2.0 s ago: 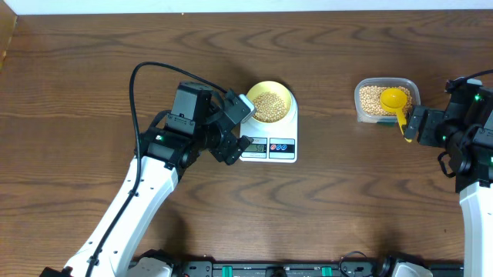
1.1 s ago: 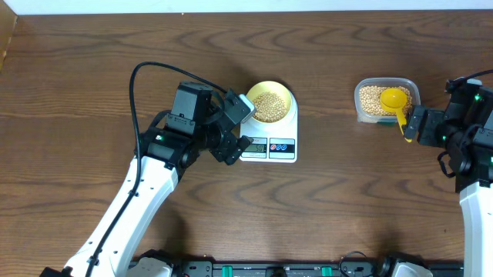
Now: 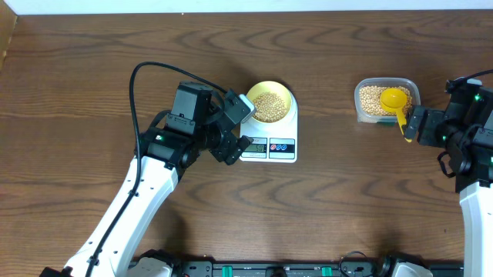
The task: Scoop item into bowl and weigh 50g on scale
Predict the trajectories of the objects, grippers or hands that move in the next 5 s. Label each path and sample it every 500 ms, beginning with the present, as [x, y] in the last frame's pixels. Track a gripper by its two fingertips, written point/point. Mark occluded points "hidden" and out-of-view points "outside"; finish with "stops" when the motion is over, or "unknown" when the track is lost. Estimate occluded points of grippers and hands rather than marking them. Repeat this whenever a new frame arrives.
robot's left gripper: [230, 117]/[251, 141] [228, 123]/[250, 147] [226, 142]/[247, 163] [223, 142]/[246, 162] [200, 152]/[226, 166] [191, 151]/[219, 163] [182, 156]/[212, 165] [158, 157]/[190, 158] [147, 157]/[179, 155] [142, 159]/[173, 154] [141, 159]/[173, 154]

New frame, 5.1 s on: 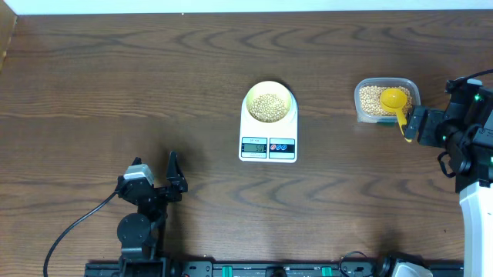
robot's right gripper: [409, 112]/[454, 119] [409, 112]/[454, 119] [409, 112]/[454, 119] [409, 112]/[454, 119] [409, 112]/[454, 119] [416, 110]/[465, 117] [413, 113]/[465, 119] [394, 136]/[439, 139] [390, 144]/[434, 150] [388, 152]/[431, 159] [386, 153]/[431, 158]

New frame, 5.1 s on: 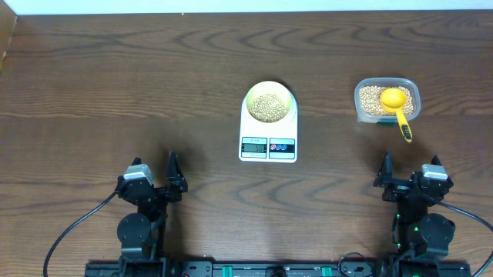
robot's right gripper: [386, 153]/[431, 158] [382, 153]/[427, 157] [377, 153]/[421, 155] stops

